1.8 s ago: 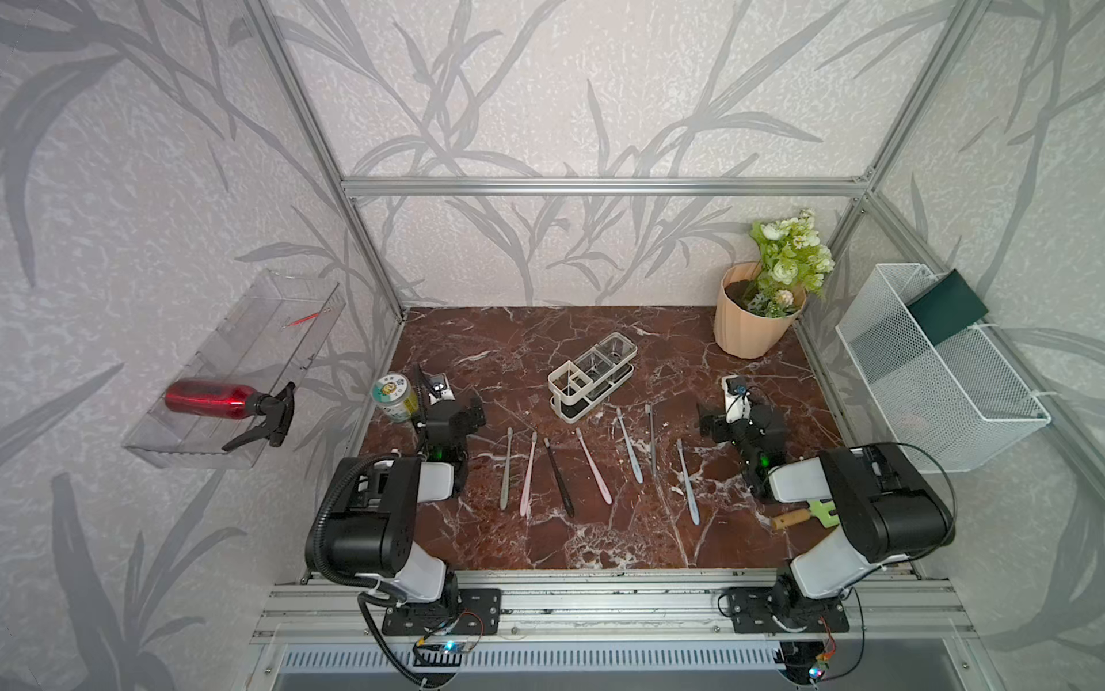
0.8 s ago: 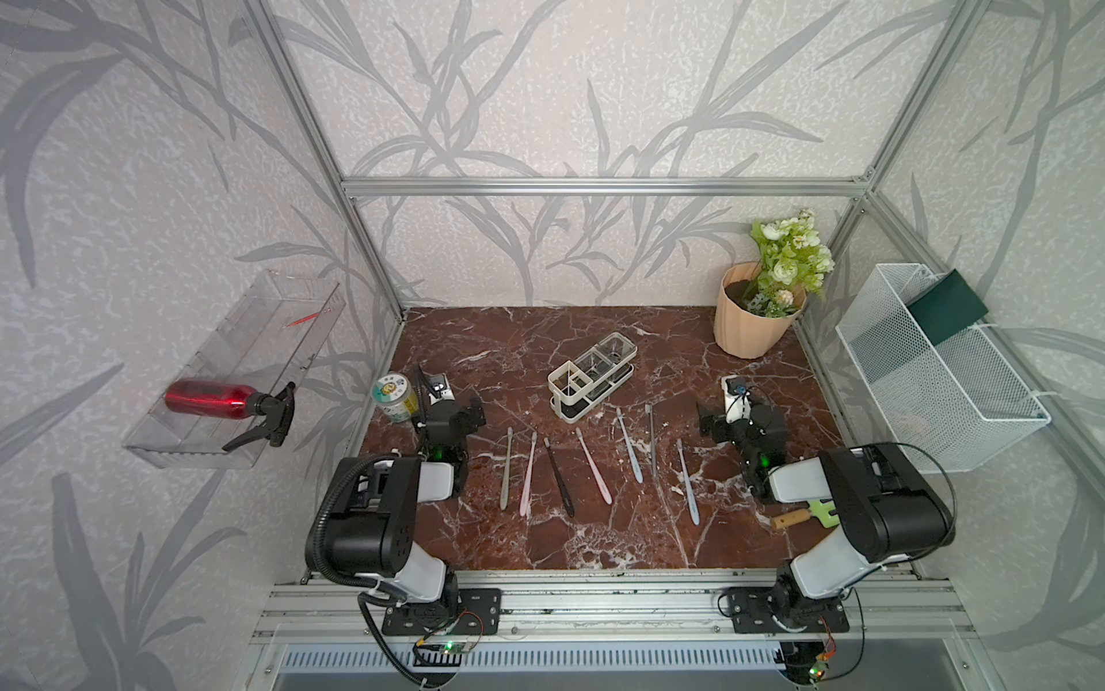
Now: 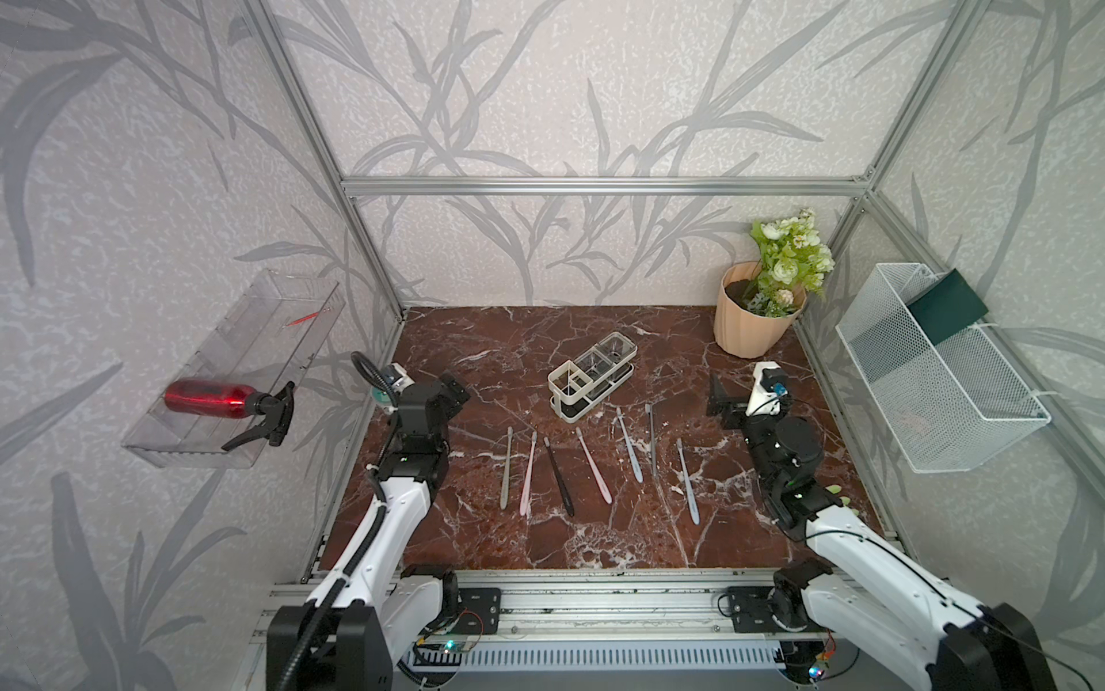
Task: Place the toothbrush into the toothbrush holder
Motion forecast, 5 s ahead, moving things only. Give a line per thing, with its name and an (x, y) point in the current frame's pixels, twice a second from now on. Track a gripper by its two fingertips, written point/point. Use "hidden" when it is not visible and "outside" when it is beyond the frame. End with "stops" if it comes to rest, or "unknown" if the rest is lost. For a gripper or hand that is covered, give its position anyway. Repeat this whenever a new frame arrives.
beige toothbrush: (506, 470) (506, 470) (506, 470) (506, 470) (506, 470) (506, 470) (506, 470) (509, 470) (507, 472) (504, 473) (528, 480)
left gripper: (447, 373)/(470, 396) (459, 380)/(480, 403) (489, 409)/(501, 430) (493, 427)/(511, 435) (496, 446)/(521, 440) (499, 445)/(520, 441) (502, 443)/(516, 441) (501, 443)/(511, 441) (497, 446)/(504, 444) (494, 446)/(501, 444) (518, 451)/(525, 449)
right gripper: (711, 375)/(708, 413) (715, 389)/(713, 423) (713, 406)/(711, 434) (703, 413)/(702, 440) (693, 420)/(693, 446) (689, 420)/(689, 446) (689, 418)/(689, 446) (684, 420)/(685, 448) (666, 430)/(672, 458) (619, 460)/(638, 486) (570, 498)/(598, 520)

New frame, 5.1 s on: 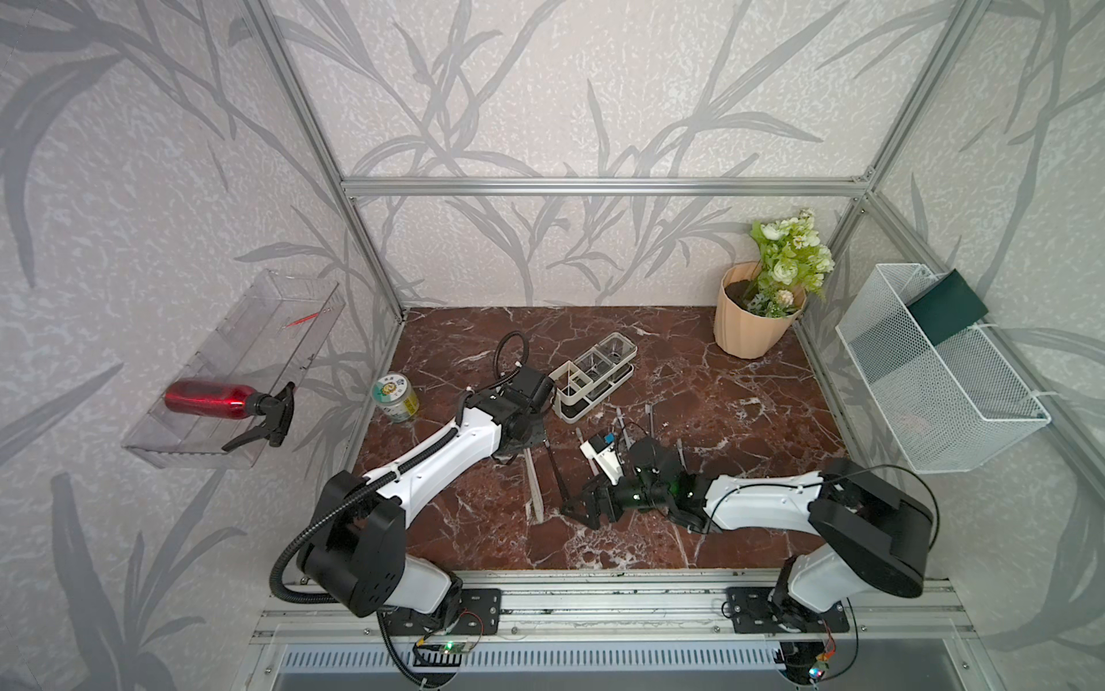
beige toothbrush: (533, 482) (542, 482) (548, 480) (551, 479) (559, 477) (568, 483) (571, 485) (572, 485) (572, 485) (563, 452) (563, 402)
left gripper: (523, 453)/(530, 451) (533, 453)/(540, 451) (538, 450)/(545, 449) (539, 449)/(549, 446) (544, 435)/(567, 425) (533, 448)/(554, 431) (538, 456)/(557, 443) (542, 458)/(554, 447) (545, 457)/(552, 450) (539, 430)/(545, 425) (544, 386)/(550, 382)
right gripper: (561, 506)/(591, 527) (546, 506)/(573, 523) (549, 504)/(569, 519) (554, 501)/(562, 509) (566, 504)/(572, 510) (586, 513)/(591, 516) (589, 510)/(594, 515) (589, 508)/(594, 513) (589, 507)/(598, 517) (602, 494)/(620, 514) (615, 486)/(638, 514)

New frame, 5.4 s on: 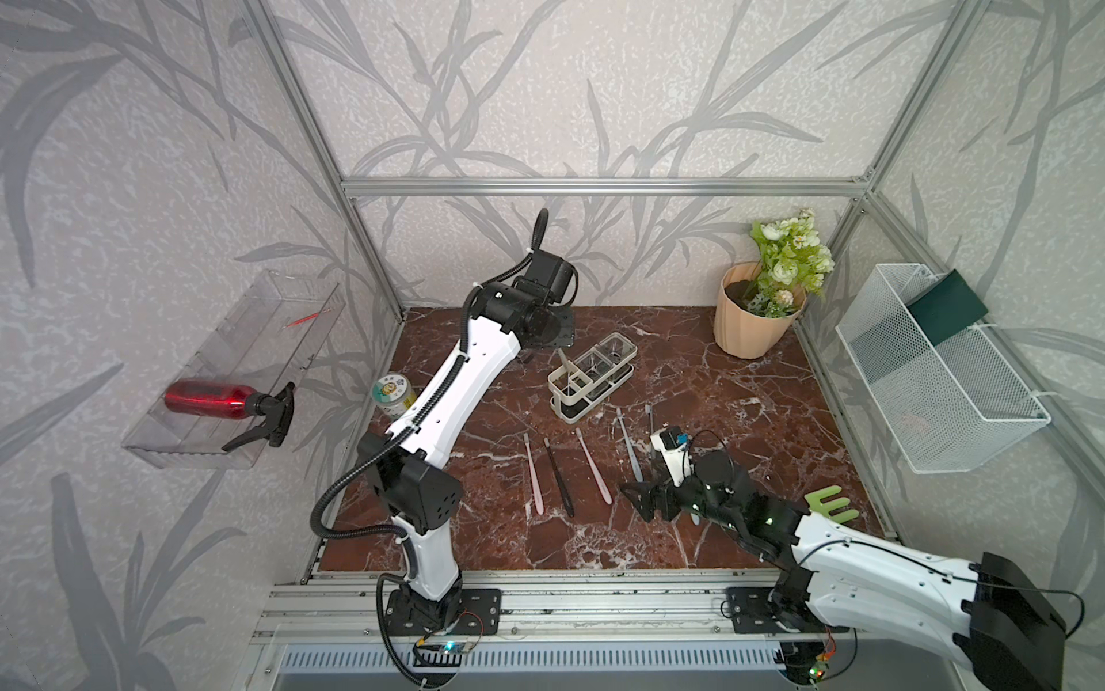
beige toothbrush: (570, 365) (570, 369) (574, 380) stops
left gripper: (556, 351)/(563, 347) (565, 348)/(571, 347) (574, 357)/(581, 358) (578, 363)/(585, 365) (577, 366)/(587, 368) (574, 366)/(590, 370) (570, 366)/(591, 370) (561, 363)/(583, 364) (533, 419)/(557, 415) (521, 441)/(544, 437) (520, 446)/(539, 443)

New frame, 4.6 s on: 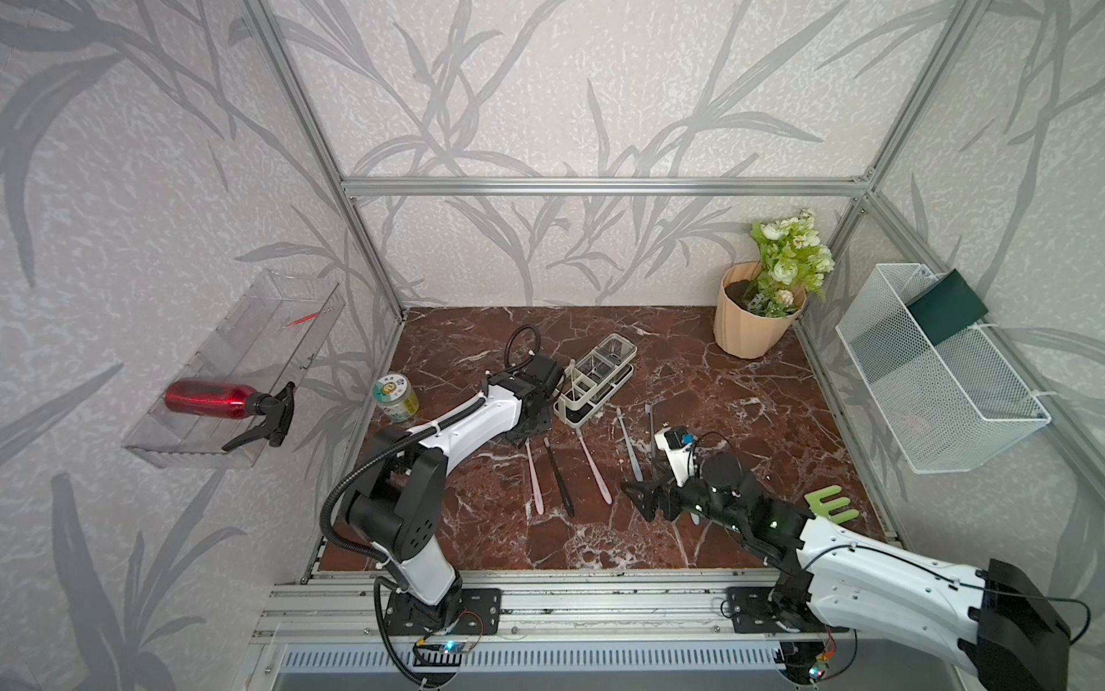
pink toothbrush: (533, 475) (533, 475) (533, 475) (535, 473) (529, 472) (538, 474) (562, 479) (574, 480) stops
left gripper: (520, 442)/(542, 439) (520, 447)/(539, 444) (523, 449)/(535, 447) (525, 449)/(532, 447) (518, 445)/(525, 443) (527, 444)/(534, 443) (550, 449)/(557, 447) (562, 451)/(569, 450) stops
right gripper: (620, 485)/(646, 518) (618, 487)/(644, 518) (618, 487)/(644, 518) (618, 487)/(644, 518) (611, 498)/(636, 526) (598, 513)/(627, 538) (585, 525)/(618, 547) (584, 522)/(613, 540) (585, 518)/(609, 533) (588, 514)/(605, 526) (591, 510)/(601, 518)

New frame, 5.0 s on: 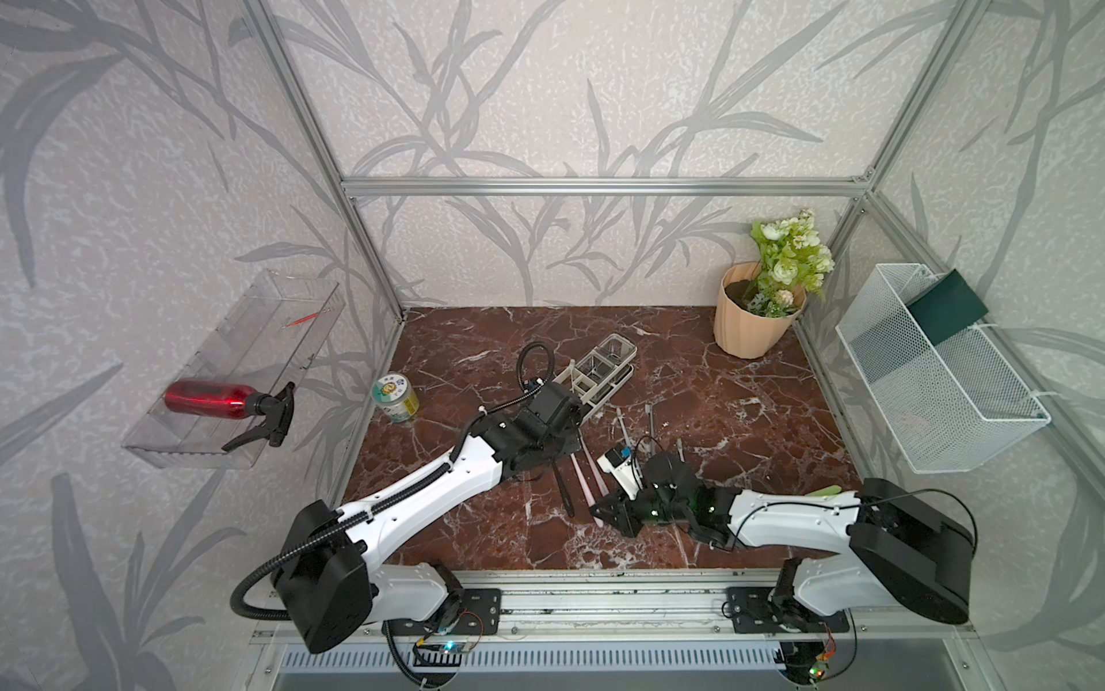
pink toothbrush: (582, 479) (582, 475) (580, 479) (577, 484) (577, 484) (577, 484) (573, 470) (558, 409) (568, 373) stops
left gripper: (566, 453)/(577, 449) (550, 445)/(566, 433) (546, 451)/(565, 437) (546, 456)/(563, 444) (551, 458)/(561, 449) (552, 458)/(559, 453) (548, 448)/(555, 443) (542, 394)/(549, 390) (559, 363)/(566, 359) (564, 362)/(571, 359) (568, 361)/(575, 359)
right gripper: (591, 510)/(601, 518) (594, 506)/(602, 512) (596, 508)/(603, 513) (592, 511)/(599, 517) (592, 510)/(599, 515) (592, 510)/(599, 517) (593, 511)/(619, 536) (612, 497)/(638, 530) stops

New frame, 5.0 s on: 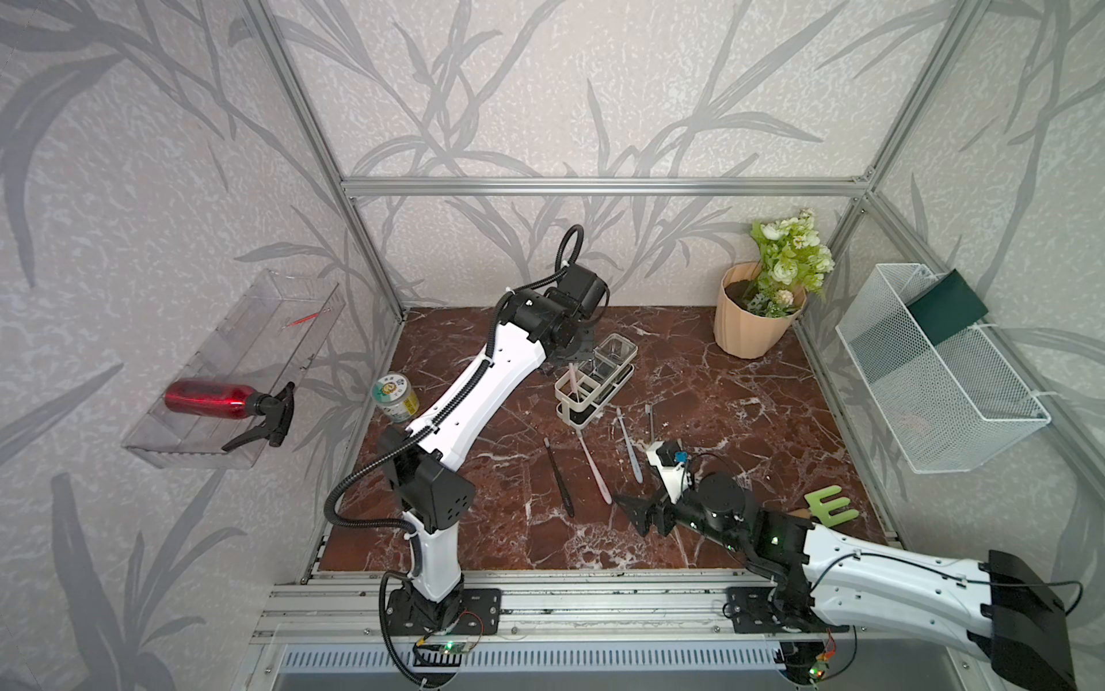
left gripper: (568, 361)/(575, 359) (574, 360)/(581, 359) (578, 360)/(585, 360) (578, 361)/(585, 361) (574, 359)/(581, 359) (576, 369)/(583, 369) (575, 380)/(582, 380) (578, 387)/(586, 387) stops

